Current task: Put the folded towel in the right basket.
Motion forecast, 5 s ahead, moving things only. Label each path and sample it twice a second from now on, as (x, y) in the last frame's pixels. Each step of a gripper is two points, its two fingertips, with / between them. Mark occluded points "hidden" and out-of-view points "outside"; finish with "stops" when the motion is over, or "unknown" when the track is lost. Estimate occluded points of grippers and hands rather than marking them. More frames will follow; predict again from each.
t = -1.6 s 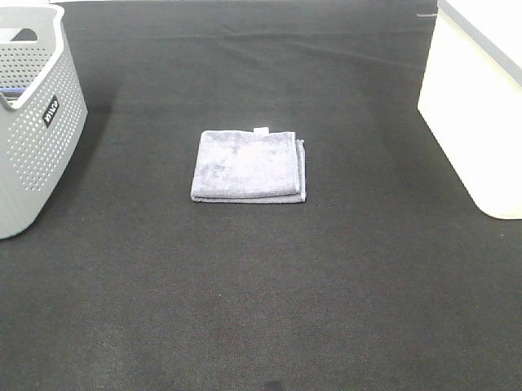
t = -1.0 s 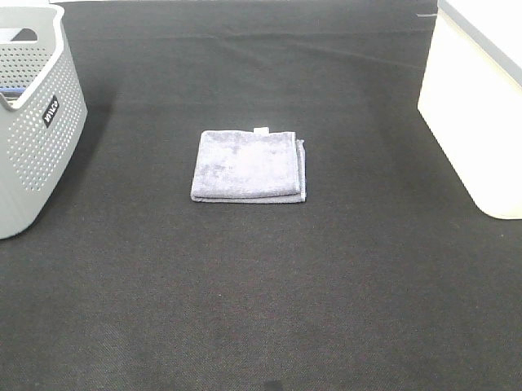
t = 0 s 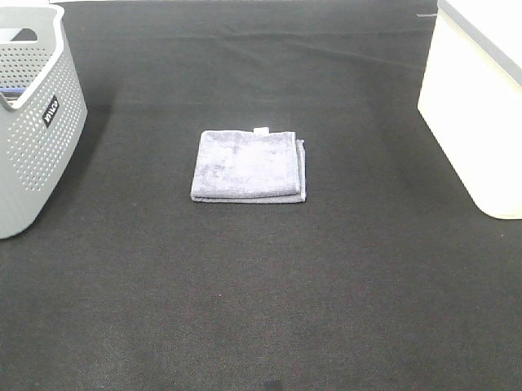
black robot gripper: outside outside outside outside outside outside outside outside (335, 73)/(386, 74) (321, 95)/(368, 98) (302, 125)/(345, 132)

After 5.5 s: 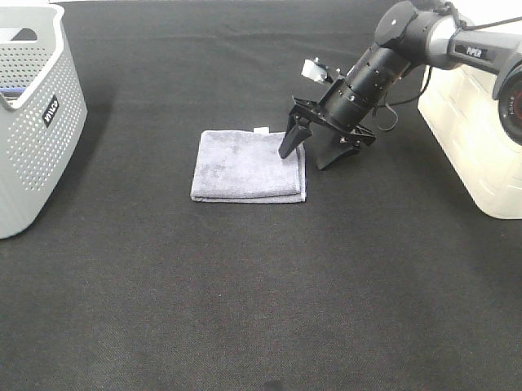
folded grey towel: (249, 166) (249, 166) (249, 166) (285, 135) (340, 78) (394, 16) (496, 10) (511, 35) (517, 43) hidden hidden
black robot gripper: (282, 156)/(320, 167) (284, 160)/(309, 166) (286, 164)/(298, 165) (300, 119)/(307, 118) (316, 62)/(323, 61) outside outside outside outside outside outside

